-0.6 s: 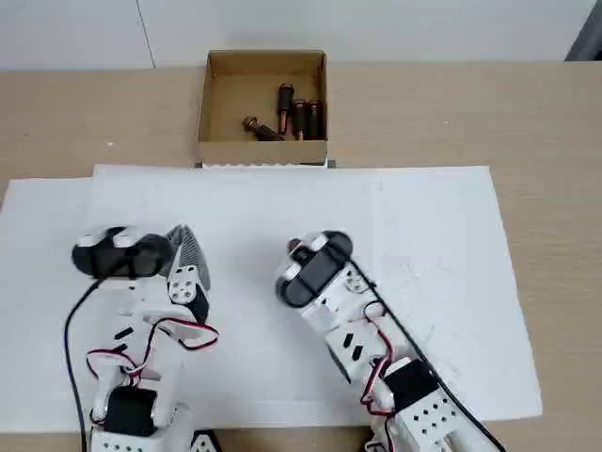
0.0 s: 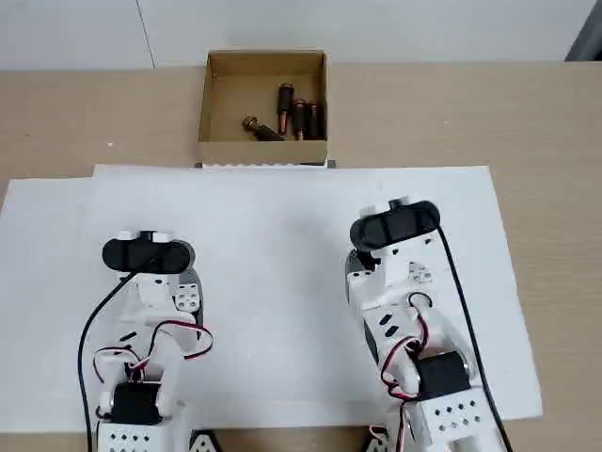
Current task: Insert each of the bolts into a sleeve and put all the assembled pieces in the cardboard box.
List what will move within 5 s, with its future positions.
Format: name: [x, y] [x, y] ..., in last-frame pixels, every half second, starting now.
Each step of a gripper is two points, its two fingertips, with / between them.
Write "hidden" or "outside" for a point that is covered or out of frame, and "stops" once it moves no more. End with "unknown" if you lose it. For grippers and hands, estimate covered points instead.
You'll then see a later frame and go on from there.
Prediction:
copper bolt in black sleeve: hidden hidden [349, 137] [316, 112] [290, 104] [281, 110] [277, 116] stops
right gripper: [357, 234]/[375, 226] [350, 191]/[368, 184] [342, 149]/[360, 141] [309, 116]/[324, 105] [285, 110]/[301, 97] [275, 114]/[287, 90] [270, 116]/[279, 92] [269, 100]/[277, 87] [291, 72]/[299, 60] [349, 88]/[359, 80] [395, 167]/[407, 163]

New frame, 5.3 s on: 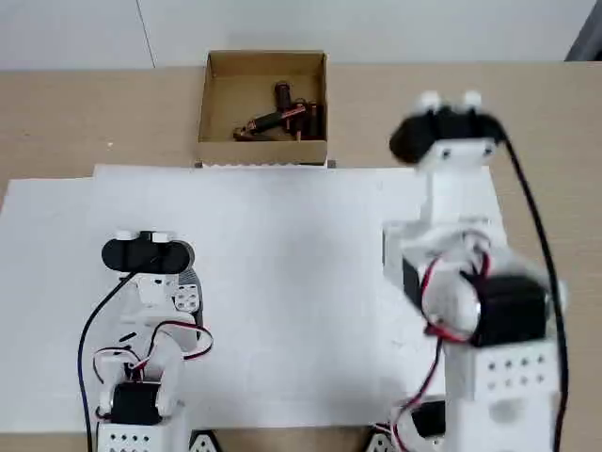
right gripper: [405, 228]/[418, 225] [395, 257]/[405, 253] [389, 263]/[398, 260] [381, 262]/[389, 258] stops

